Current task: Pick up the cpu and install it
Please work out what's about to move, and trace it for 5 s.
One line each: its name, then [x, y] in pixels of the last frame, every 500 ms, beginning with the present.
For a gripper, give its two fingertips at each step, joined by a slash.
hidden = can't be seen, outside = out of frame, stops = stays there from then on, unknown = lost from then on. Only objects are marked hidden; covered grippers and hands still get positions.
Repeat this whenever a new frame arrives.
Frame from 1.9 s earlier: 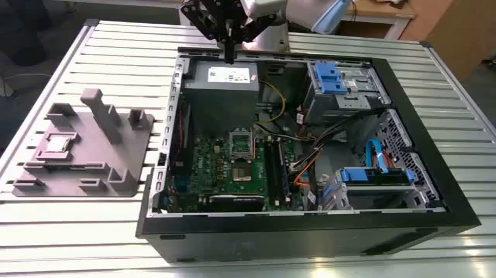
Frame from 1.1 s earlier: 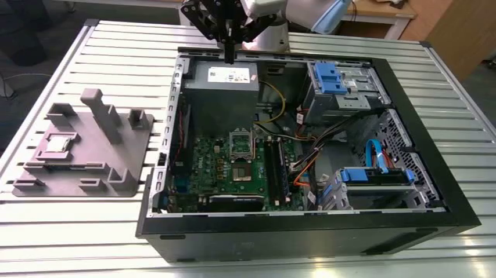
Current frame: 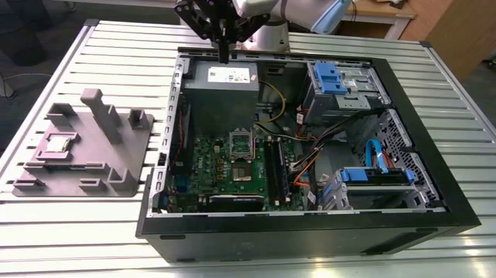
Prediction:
gripper: [225, 66]/[225, 66] [221, 65]/[220, 65] [219, 65]/[219, 65] [218, 65]/[218, 65] [218, 65]/[217, 65] [217, 65]/[216, 65] [217, 65]/[216, 65] [216, 65]/[215, 65] [212, 65]/[212, 65] [207, 65]/[207, 65] [202, 65]/[202, 65]

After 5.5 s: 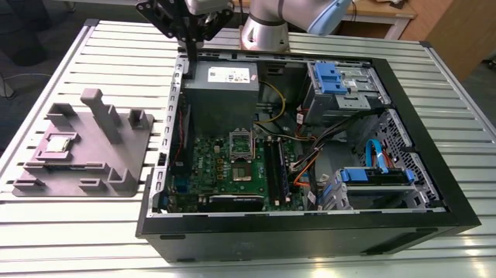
gripper: [194, 65]/[194, 65] [185, 65]/[184, 65] [178, 65]/[178, 65] [172, 65]/[172, 65] [165, 65]/[165, 65] [156, 65]/[156, 65] [147, 65]/[146, 65] [137, 65]/[136, 65] [127, 65]/[127, 65] [117, 65]/[117, 65] [104, 65]/[104, 65]

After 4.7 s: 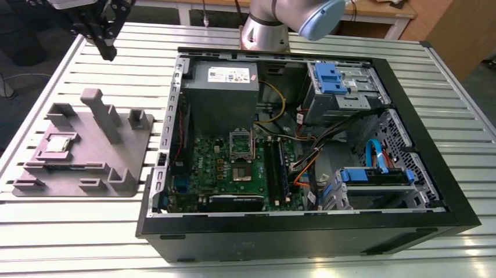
gripper: [112, 65]/[112, 65] [99, 65]/[99, 65] [85, 66]/[85, 66] [77, 66]/[76, 66] [70, 67]/[69, 67] [65, 69]/[65, 69] [61, 72]/[60, 72] [57, 76]/[57, 76] [52, 81]/[51, 80] [44, 85]/[44, 85] [40, 90]/[39, 90]

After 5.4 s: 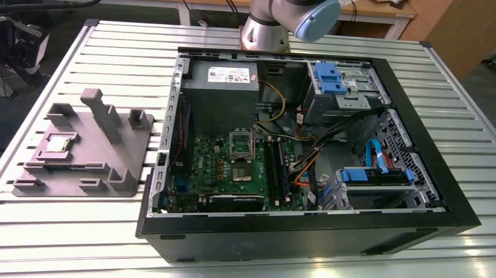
gripper: [39, 93]/[39, 93] [39, 94]/[38, 94] [37, 94]/[37, 94] [33, 95]/[33, 95] [33, 95]/[32, 95] [32, 96]/[32, 96] [32, 101]/[32, 101] [32, 105]/[31, 105] [31, 109]/[31, 109] [32, 113]/[32, 113] [34, 117]/[33, 117]

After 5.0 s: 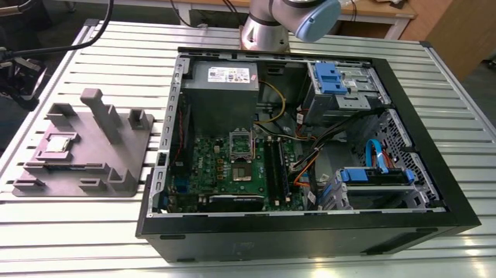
gripper: [34, 117]/[33, 117] [35, 120]/[34, 120] [35, 123]/[35, 123] [37, 126]/[36, 126] [38, 128]/[38, 128] [38, 128]/[38, 128] [38, 128]/[38, 128] [39, 129]/[39, 129] [42, 132]/[42, 132] stops

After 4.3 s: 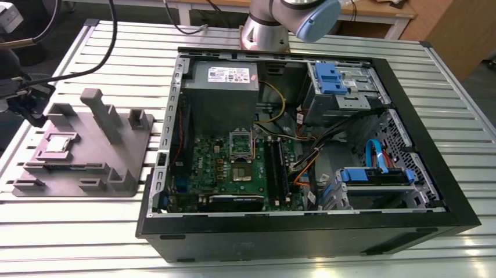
gripper: [43, 134]/[43, 134] [41, 135]/[41, 135] [43, 137]/[43, 137] [43, 138]/[43, 138] [44, 137]/[44, 137] [44, 138]/[44, 138] [44, 138]/[44, 138] [45, 139]/[45, 139] [48, 142]/[48, 142] [50, 145]/[50, 145] [51, 146]/[50, 146]

